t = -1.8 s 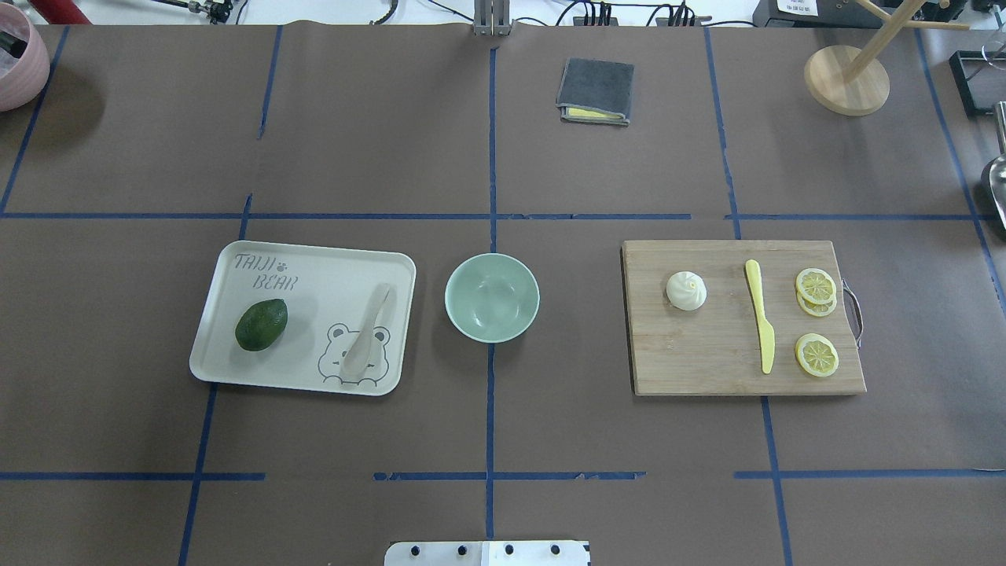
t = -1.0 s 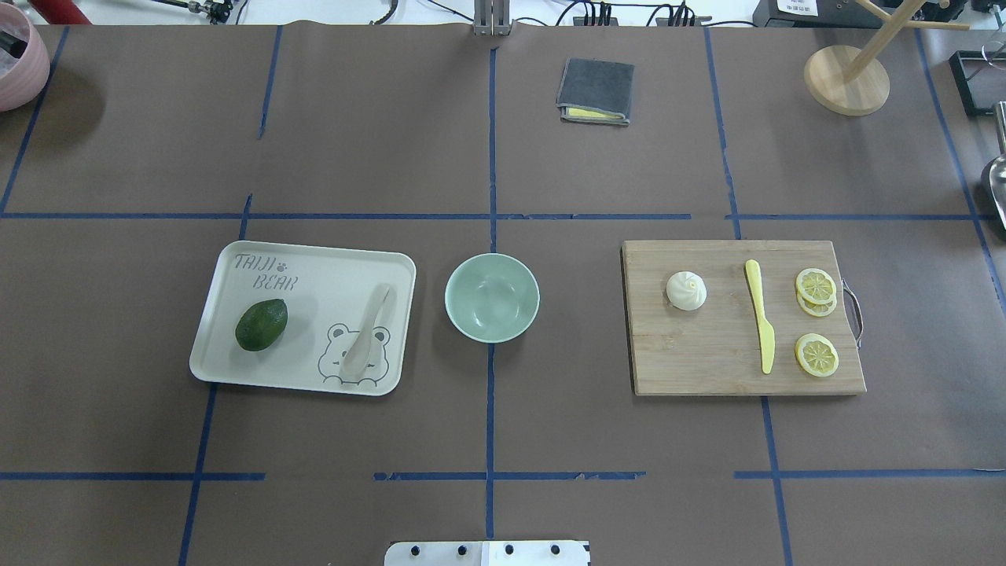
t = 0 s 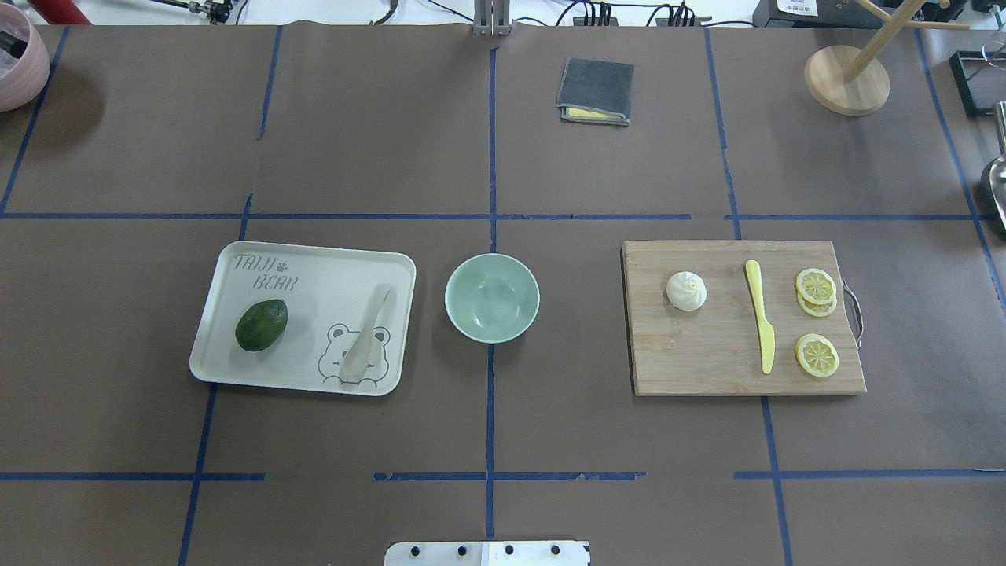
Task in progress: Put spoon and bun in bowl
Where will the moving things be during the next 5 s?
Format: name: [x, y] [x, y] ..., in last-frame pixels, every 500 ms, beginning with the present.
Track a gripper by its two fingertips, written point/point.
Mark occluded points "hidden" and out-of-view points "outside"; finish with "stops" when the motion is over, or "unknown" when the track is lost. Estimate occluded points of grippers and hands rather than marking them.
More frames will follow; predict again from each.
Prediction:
white soup spoon: [365, 335] [365, 335] [365, 335] [365, 335] [365, 335] [365, 335] [366, 334] [385, 325] [434, 304] [482, 284] [494, 285]
robot's left gripper: outside [158, 196]/[204, 221] [317, 269]/[366, 290] [344, 296]/[392, 315] [349, 297]/[388, 313] [358, 305]/[385, 316] [370, 312]/[373, 313] [376, 307]/[380, 308] [452, 270]/[456, 271] [494, 251]/[499, 252] [460, 236]/[502, 245]

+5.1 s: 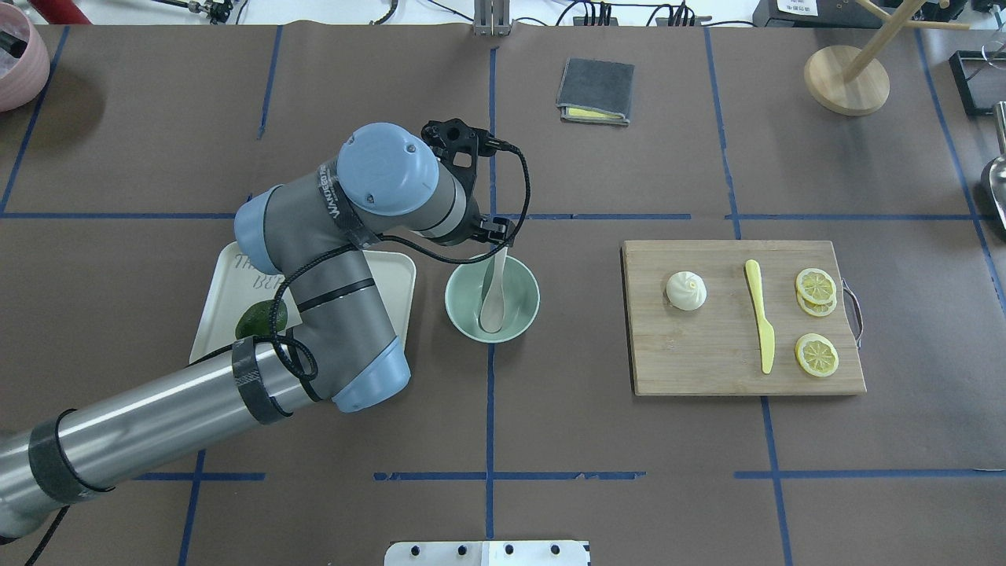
round white bun: [685, 291] [685, 291] [685, 291] [685, 291] [685, 291] [685, 291] [686, 291] [680, 288] [629, 281] [541, 282] [524, 293]
robot's left gripper: [450, 229]/[498, 240] [377, 207]/[422, 224] [294, 186]/[339, 208] [286, 186]/[332, 209] [285, 186]/[332, 209] [285, 186]/[332, 209] [285, 185]/[331, 208] [284, 182]/[332, 205] [273, 182]/[322, 206] [256, 188]/[305, 214] [255, 188]/[304, 213]
robot's right gripper: outside [851, 257]/[911, 257] [699, 280]/[756, 282] [663, 278]/[719, 280] [664, 283]/[719, 285] [668, 287]/[719, 289] [680, 290]/[701, 290] [680, 287]/[692, 287] [628, 273]/[642, 274] [528, 275]/[546, 279] [494, 285]/[517, 291]

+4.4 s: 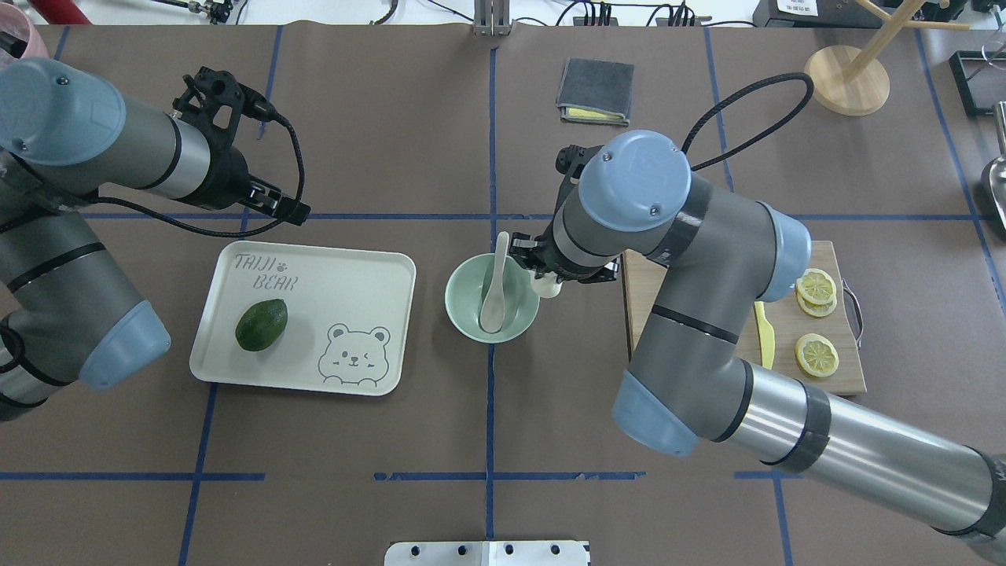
round white bun: [544, 280] [527, 291] [510, 303] [497, 311] stops
robot's left gripper: [256, 188]/[305, 214] [255, 188]/[304, 213] [255, 188]/[304, 213] [192, 176]/[240, 207] outside/[30, 159] outside outside outside outside outside outside
robot's right gripper: [542, 272]/[558, 276] [497, 283]/[518, 289] [484, 288]/[520, 298] [529, 272]/[591, 289] [729, 229]/[793, 237] [937, 230]/[998, 223] outside outside outside stops

